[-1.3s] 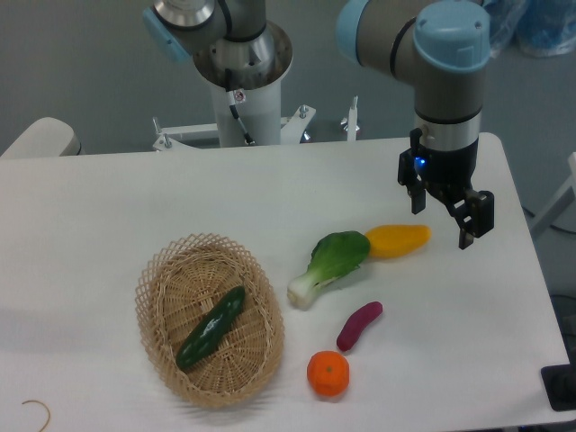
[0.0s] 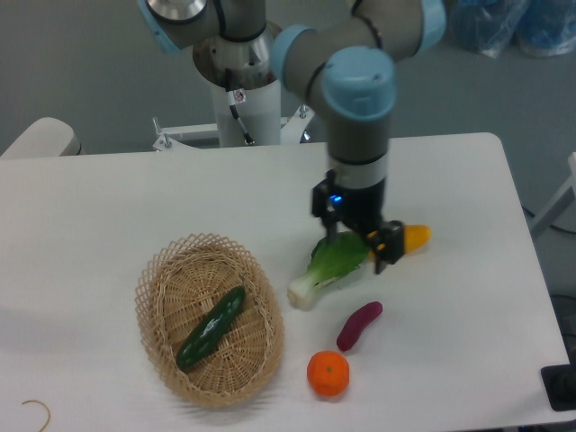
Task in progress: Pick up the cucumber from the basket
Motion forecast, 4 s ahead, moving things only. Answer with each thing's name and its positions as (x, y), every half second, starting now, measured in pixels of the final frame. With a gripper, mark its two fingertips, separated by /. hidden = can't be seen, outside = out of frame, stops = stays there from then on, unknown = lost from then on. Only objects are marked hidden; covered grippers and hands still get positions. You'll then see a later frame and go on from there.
dark green cucumber: (212, 328) (212, 328) (212, 328) (212, 328) (212, 328) (209, 329) (233, 332) (315, 322) (379, 305)
gripper: (383, 267)/(338, 239) (293, 286)/(246, 265) (237, 309)/(193, 288) (231, 323)/(191, 299) (230, 328)/(192, 303) (216, 324)/(207, 318) (220, 328)/(214, 324) (326, 316)/(320, 313) (433, 279)/(426, 274)

